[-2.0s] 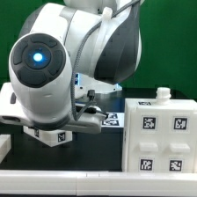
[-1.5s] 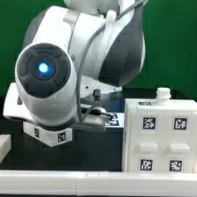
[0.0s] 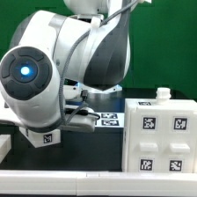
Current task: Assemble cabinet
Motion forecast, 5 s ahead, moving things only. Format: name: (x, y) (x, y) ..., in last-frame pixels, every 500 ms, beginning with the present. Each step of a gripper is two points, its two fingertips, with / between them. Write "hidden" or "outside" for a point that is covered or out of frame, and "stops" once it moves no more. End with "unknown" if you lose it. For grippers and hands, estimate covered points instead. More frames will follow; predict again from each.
white rectangular cabinet top: (40, 131) (40, 131) (41, 131) (42, 131) (43, 124) (44, 111) (49, 98) (52, 99) (47, 114) (52, 114) (57, 114)
gripper: (32, 126)/(67, 129) (26, 126)/(61, 128) (26, 128)/(61, 130) (27, 131)/(57, 133) (30, 130)/(54, 132) (35, 101)/(60, 99) (35, 100)/(62, 97) (36, 95)/(64, 93) (30, 107)/(59, 109) (28, 108)/(57, 111) (45, 108)/(75, 110)

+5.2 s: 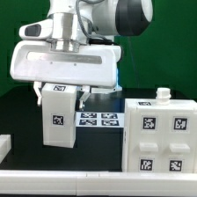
white rectangular cabinet top: (59, 115) (58, 122) (62, 128) stops
gripper: (45, 107)/(74, 110) (44, 113)/(73, 117) (47, 118)/(76, 122) (42, 118)/(82, 123) (46, 113)/(87, 113) (31, 114)/(74, 113) (29, 118)/(73, 117) (36, 125)/(77, 127) (39, 130)/(79, 132) (40, 137)/(79, 140) (42, 135)/(80, 138)

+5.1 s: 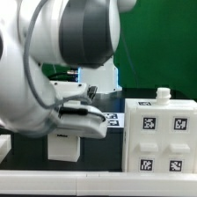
white rectangular cabinet top: (64, 129) (64, 128) (64, 128) (66, 124) (82, 85) (91, 75) (117, 60) (135, 59) (156, 64) (164, 69) (168, 78)
gripper: (42, 132)/(80, 136) (48, 122)/(85, 126) (54, 123)/(80, 126) (55, 119)/(82, 122) (68, 88)/(97, 88) (77, 74)/(109, 72) (99, 68)/(130, 67) (115, 68)/(148, 67) (134, 74)/(167, 74) (140, 75)/(173, 76) (143, 89)/(175, 90)

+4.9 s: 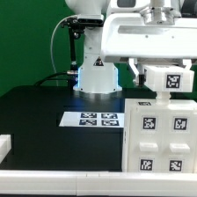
white rectangular cabinet top: (167, 78) (169, 81) (171, 86) (169, 88) (169, 88) (169, 88) (167, 88) (165, 88) (163, 88) (163, 88) (162, 88)
gripper: (144, 86)/(176, 87) (145, 90)/(178, 92) (146, 94)/(179, 95) (146, 96)/(178, 98) (139, 96)/(184, 98) (139, 87)/(185, 88) (129, 87)/(176, 87) (138, 86)/(179, 86) (142, 86)/(177, 87) (148, 84)/(180, 89) (156, 83)/(178, 91)

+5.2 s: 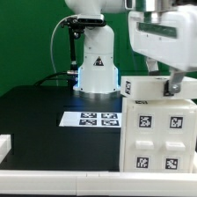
white rectangular cabinet top: (162, 88) (165, 89) (164, 90) (162, 88) (162, 88) (162, 88) (162, 88) (162, 88) (162, 89) (163, 90) (164, 91)
white cabinet body with doors: (158, 135) (162, 136) (162, 136) (162, 136) (162, 136) (162, 136) (162, 136) (162, 136) (161, 136) (160, 136) (162, 138)
gripper: (155, 83)/(171, 91) (169, 84)/(166, 92) (172, 85)/(164, 91) (168, 73)/(184, 79) (160, 70)/outside (153, 72)/outside (149, 73)/(194, 66) (160, 79)/(186, 73) (156, 88)/(176, 81) (154, 87)/(176, 82) (146, 86)/(181, 87)

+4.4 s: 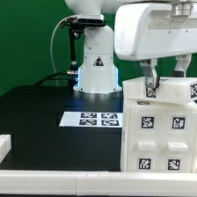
white rectangular cabinet top: (162, 90) (164, 91) (166, 92) (167, 93) (167, 92) (165, 92) (163, 92) (166, 92) stops
white cabinet body with doors: (160, 136) (161, 137) (163, 138) (164, 139) (165, 139) (163, 139) stops
gripper: (155, 87)/(175, 82) (149, 86)/(183, 86) (144, 86)/(180, 88) (149, 87)/(174, 89) (162, 87)/(161, 89) (160, 81)/(166, 83) (156, 78)/(187, 78) (145, 84)/outside (142, 82)/(195, 81) (146, 78)/(191, 77) (158, 72)/(181, 70)

